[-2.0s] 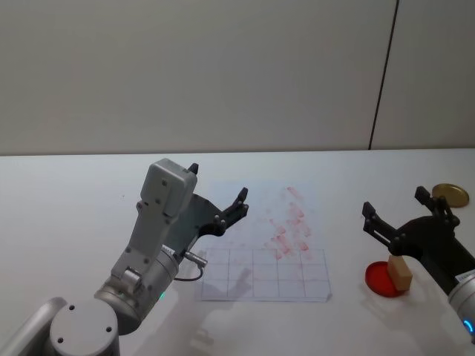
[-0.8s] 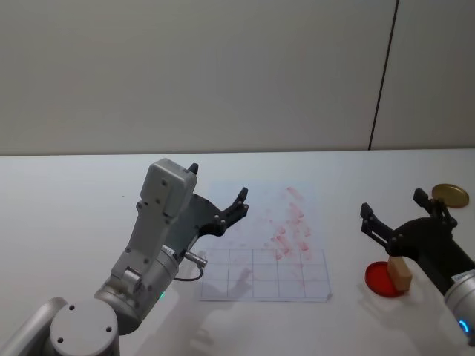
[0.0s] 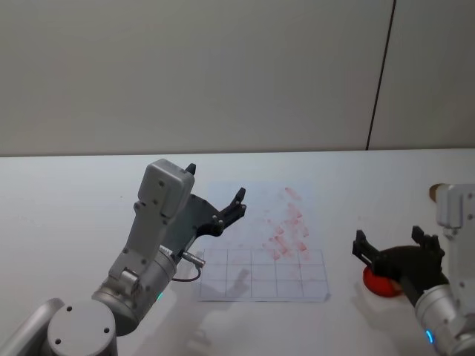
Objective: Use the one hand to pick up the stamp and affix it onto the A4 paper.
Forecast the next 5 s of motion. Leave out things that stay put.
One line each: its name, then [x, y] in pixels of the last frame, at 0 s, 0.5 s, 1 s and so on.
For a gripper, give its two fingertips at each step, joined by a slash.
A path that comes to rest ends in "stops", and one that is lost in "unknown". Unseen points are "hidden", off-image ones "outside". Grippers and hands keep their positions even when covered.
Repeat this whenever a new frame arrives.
wooden stamp: [399, 272] [399, 272] [399, 272] [399, 269] [397, 263] [394, 261] [391, 270] [388, 274] [385, 273] [381, 268] [353, 233]
red round ink pad: [386, 279] [386, 279] [386, 279] [386, 279] [386, 279] [386, 279] [386, 279] [383, 279] [380, 278] [376, 275] [376, 276]
right gripper: [359, 231]/[416, 228] [364, 246]/[420, 244] [372, 257]/[418, 256] [381, 259]/[412, 258] [388, 255]/[408, 254] [386, 254]/[404, 253] [384, 264]/[401, 263] [380, 268]/[398, 267] [377, 268]/[395, 266] [374, 263]/[391, 261] [346, 229]/[363, 226]

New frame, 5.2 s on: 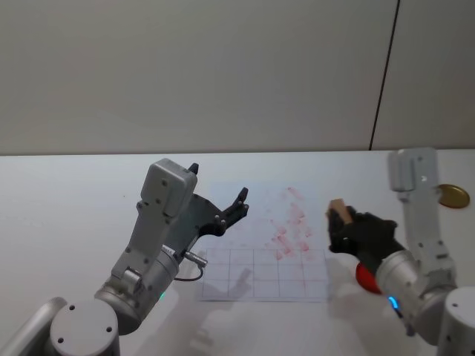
wooden stamp: [340, 217] [304, 246] [291, 270] [290, 276] [290, 277] [289, 271] [298, 243] [318, 224] [349, 233] [376, 251] [388, 262]
right gripper: [332, 213]/[350, 209] [296, 241]/[313, 237] [284, 265]/[300, 260] [282, 271]/[299, 267] [281, 275]/[299, 271] [281, 271]/[298, 266] [289, 243]/[307, 239] [309, 224]/[327, 219] [340, 232]/[358, 229] [367, 250]/[385, 247] [377, 261]/[397, 258]

